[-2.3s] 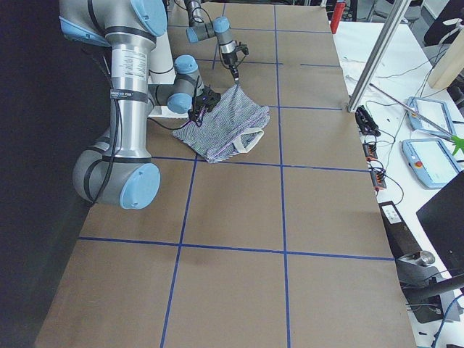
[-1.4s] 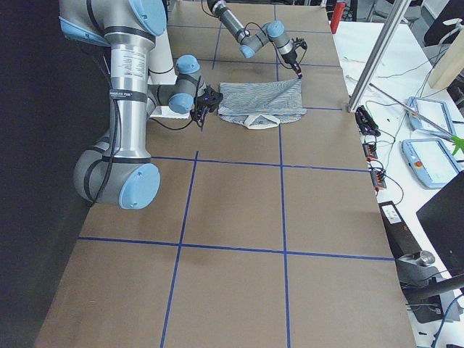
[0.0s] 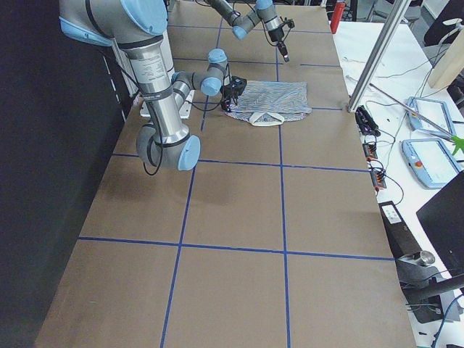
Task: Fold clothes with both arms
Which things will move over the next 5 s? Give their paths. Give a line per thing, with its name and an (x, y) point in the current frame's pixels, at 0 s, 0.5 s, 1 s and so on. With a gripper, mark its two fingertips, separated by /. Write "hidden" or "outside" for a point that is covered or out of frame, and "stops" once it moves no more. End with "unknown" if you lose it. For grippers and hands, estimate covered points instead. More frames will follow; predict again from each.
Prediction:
robot's left gripper: (287, 62)/(288, 63) (287, 62)/(288, 63) (287, 63)/(288, 63) (287, 63)/(288, 64) (282, 65)/(283, 66) (247, 74)/(249, 75) (232, 78)/(234, 80) (226, 81)/(228, 83) (225, 83)/(226, 84) (225, 82)/(225, 82) (224, 68)/(224, 68)
robot's right gripper: (236, 100)/(230, 112) (235, 105)/(228, 115) (232, 110)/(226, 117) (229, 112)/(229, 113) (229, 108)/(229, 108) (229, 107)/(229, 108) (229, 107)/(228, 107) (229, 107)/(228, 108) (229, 108)/(228, 109) (227, 108)/(227, 109) (222, 103)/(222, 103)

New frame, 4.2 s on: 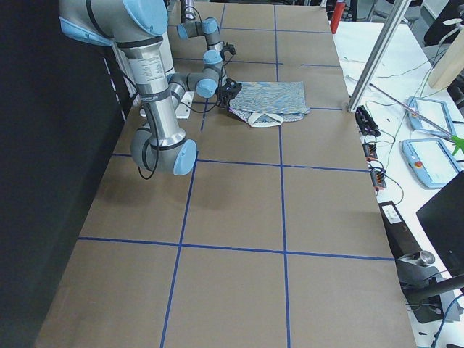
robot's left gripper: (225, 84)/(225, 84) (224, 76)/(224, 76) (234, 66)/(234, 66) (260, 69)/(260, 69) (279, 77)/(279, 77) (295, 75)/(296, 76) (294, 76)/(295, 77) (285, 82)/(285, 82) stops
robot's right gripper: (228, 109)/(228, 109) (223, 107)/(222, 107) (235, 98)/(234, 99) (264, 99)/(263, 99) (281, 106)/(281, 107) (302, 105)/(297, 112) (308, 101)/(301, 114) (290, 105)/(286, 113) (282, 106)/(282, 106) (283, 109)/(283, 109) (295, 112)/(295, 112)

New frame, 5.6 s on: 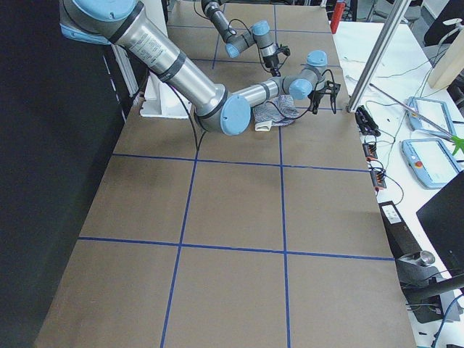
robot's left gripper: (281, 87)/(281, 87) (277, 99)/(277, 99) (290, 99)/(290, 99) (315, 81)/(315, 81) (311, 50)/(311, 50) (299, 13)/(299, 13) outside/(279, 2) outside/(264, 1) stops
robot's right gripper: (314, 114)/(314, 114) (317, 120)/(317, 120) (312, 123)/(312, 123) (307, 129)/(307, 129) (308, 156)/(308, 157) (297, 185)/(297, 197) (273, 208)/(272, 232) (257, 216)/(259, 241) stops

